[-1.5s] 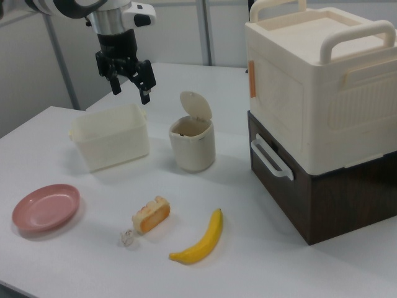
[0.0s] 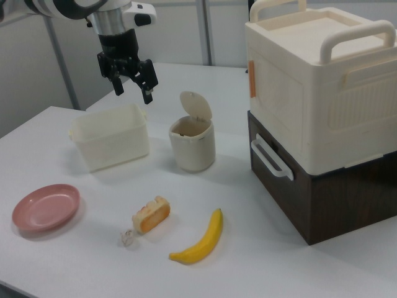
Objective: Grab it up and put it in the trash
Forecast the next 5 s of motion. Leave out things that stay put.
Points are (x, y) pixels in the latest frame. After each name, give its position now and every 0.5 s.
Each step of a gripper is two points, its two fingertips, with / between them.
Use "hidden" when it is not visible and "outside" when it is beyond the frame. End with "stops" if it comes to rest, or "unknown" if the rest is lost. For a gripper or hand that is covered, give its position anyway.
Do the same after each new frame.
gripper: (150, 102)/(123, 95) (149, 104)/(122, 98) (145, 110)/(118, 103) (151, 121)/(121, 119) (143, 146)/(112, 144) (136, 172)/(104, 170) (135, 201)/(103, 200) (136, 219)/(105, 220) (143, 235)/(113, 236) (144, 240)/(118, 240) (134, 240)/(130, 240)

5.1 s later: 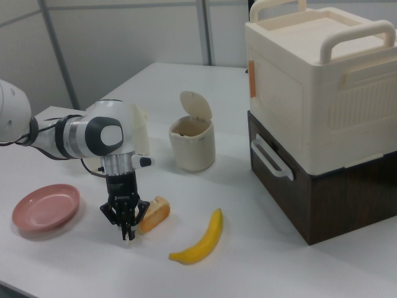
crumpled paper ball: (128, 235) (142, 197) (155, 159) (171, 131) (187, 121) (191, 126) (194, 130) hidden hidden hidden hidden
gripper: (134, 240)/(130, 240) (139, 224)/(135, 224) (151, 160)/(147, 160) (176, 134)/(173, 133) (192, 119)/(189, 118) (194, 126)/(192, 125) (200, 127)/(187, 121) (200, 114)/(182, 105) (178, 104)/(159, 97) (138, 96)/(112, 91) (127, 100)/(99, 95)

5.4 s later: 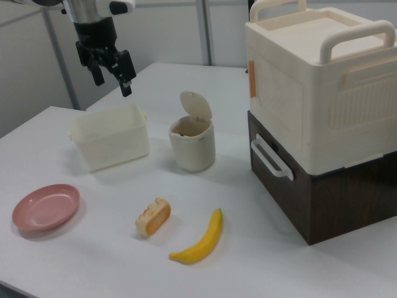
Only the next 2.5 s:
gripper: (128, 94)/(104, 85) (120, 95)/(98, 84) (113, 92)/(92, 82) (119, 94)/(97, 84) (154, 98)/(127, 90) (155, 104)/(127, 96)

